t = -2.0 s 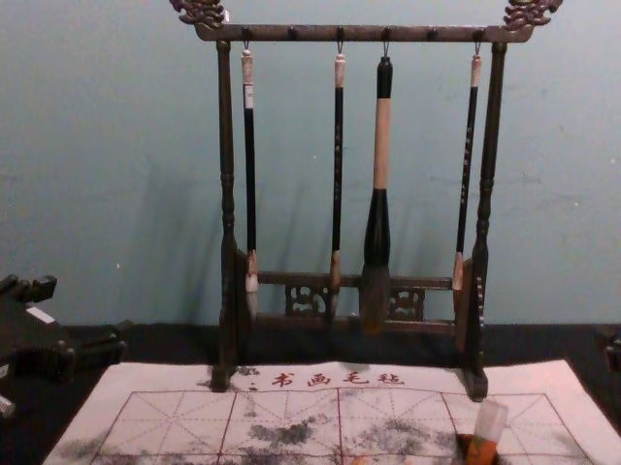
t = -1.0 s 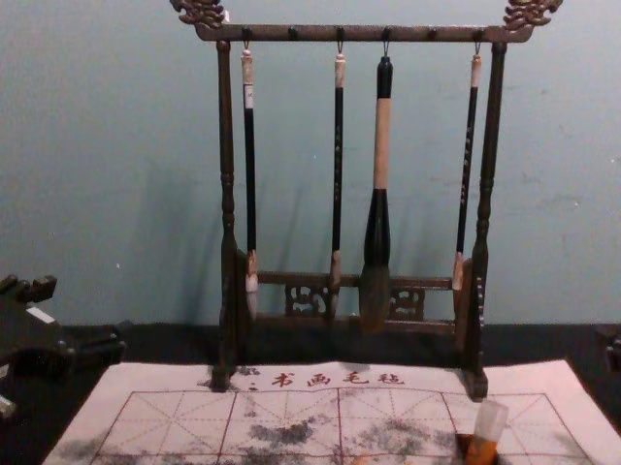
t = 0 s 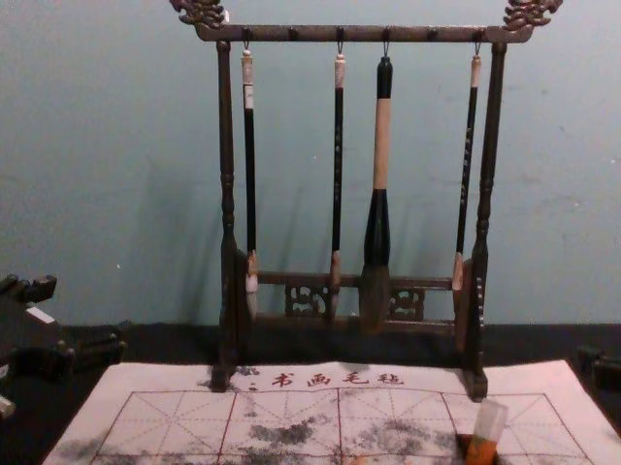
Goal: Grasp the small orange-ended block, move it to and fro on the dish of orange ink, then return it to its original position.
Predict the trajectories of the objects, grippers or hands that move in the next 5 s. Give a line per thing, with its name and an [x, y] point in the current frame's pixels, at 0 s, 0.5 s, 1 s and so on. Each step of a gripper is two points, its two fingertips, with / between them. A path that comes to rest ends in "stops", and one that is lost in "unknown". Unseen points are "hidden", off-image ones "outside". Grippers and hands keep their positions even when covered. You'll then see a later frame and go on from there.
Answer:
orange-ended block: [485, 438] [485, 438] [485, 438] [485, 438] [485, 438] [484, 438] [483, 438] [485, 420] [481, 391] [441, 350] [376, 411]
robot's right gripper: [586, 354]/outside [516, 384]/[588, 379] [465, 407]/[537, 411] [451, 413]/[524, 417] [452, 412]/[525, 416] [465, 412]/[512, 414] [486, 413]/[498, 414] [488, 413]/[498, 413] [496, 345]/[506, 344] [444, 309]/[452, 303] [373, 381]/[380, 373]

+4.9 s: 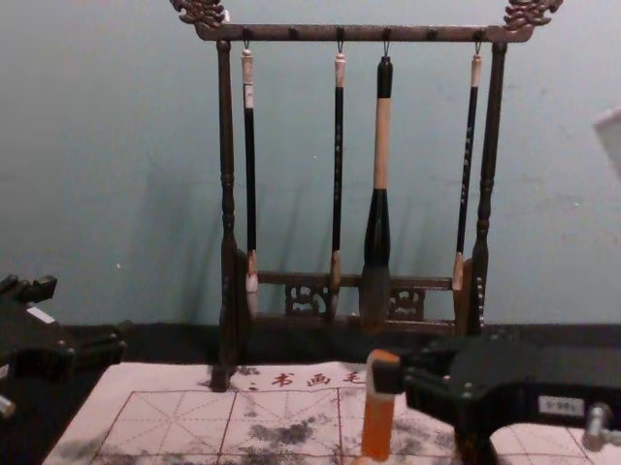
orange-ended block: [380, 405] [358, 434] [348, 436] [342, 439] [346, 442] [353, 443] [366, 447] [361, 454] [341, 456] [336, 451] [332, 446]
robot's right gripper: [383, 368]/[389, 360] [357, 406]/[363, 399] [344, 408]/[351, 401] [340, 415]/[347, 408] [342, 419]/[349, 412] [350, 419]/[357, 412] [364, 427]/[371, 418] [360, 444]/[366, 435] [333, 450]/[340, 441] [316, 440]/[323, 432] [323, 427]/[330, 419]

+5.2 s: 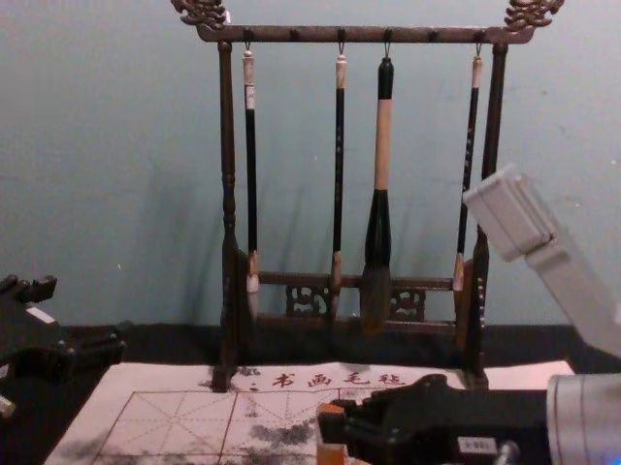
orange-ended block: [330, 444] [350, 441] [358, 442] [358, 442] [358, 440] [365, 445] [373, 452] [350, 455] [344, 451] [338, 446] [343, 443]
robot's right gripper: [329, 425]/[336, 417] [354, 422]/[360, 414] [366, 427]/[373, 419] [361, 423]/[367, 415] [359, 418]/[366, 410] [368, 427]/[374, 419] [374, 440]/[380, 431] [350, 447]/[357, 438] [324, 445]/[331, 435] [324, 431]/[331, 423] [346, 422]/[353, 413]

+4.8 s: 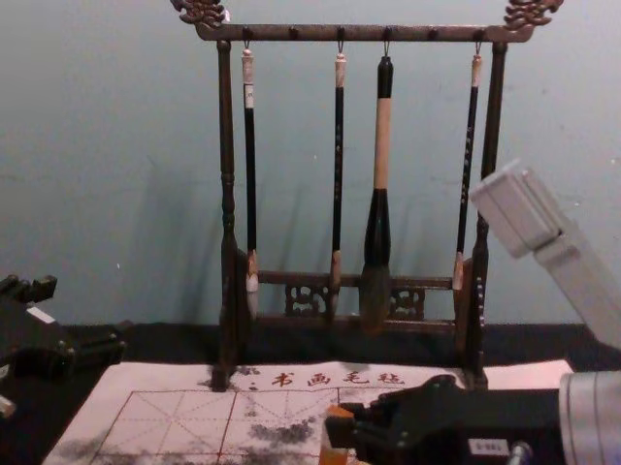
orange-ended block: [335, 444] [356, 442] [368, 447] [367, 453] [348, 455] [329, 456] [325, 451] [336, 446] [346, 439] [369, 397] [438, 342]
robot's right gripper: [336, 425]/[343, 417] [358, 423]/[364, 415] [369, 430]/[376, 421] [368, 444]/[374, 435] [348, 447]/[355, 438] [329, 448]/[336, 439] [325, 437]/[332, 428] [338, 428]/[344, 420] [348, 421]/[355, 412] [369, 368]/[376, 361] [444, 306]/[451, 301]

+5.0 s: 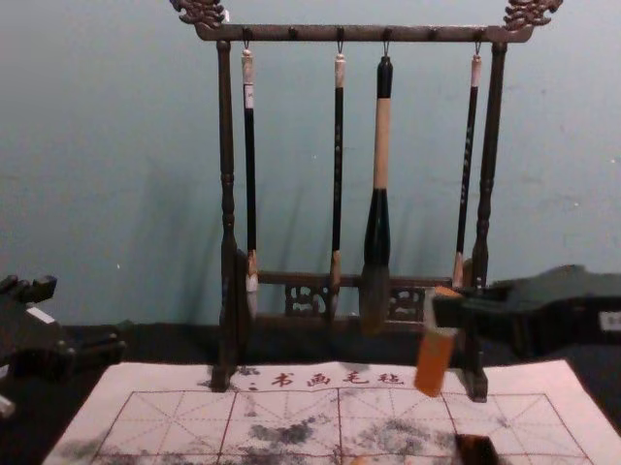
orange-ended block: [438, 342] [504, 382] [499, 402] [487, 408] [481, 422] [480, 437] stops
robot's right gripper: [444, 306]/[451, 301] [507, 347]/[516, 342] [502, 367]/[512, 363] [492, 372]/[501, 368] [483, 392]/[493, 388] [480, 414]/[490, 409] [479, 414]/[491, 408] [459, 421]/[503, 398] [459, 365]/[531, 335] [546, 374]/outside [546, 409]/outside

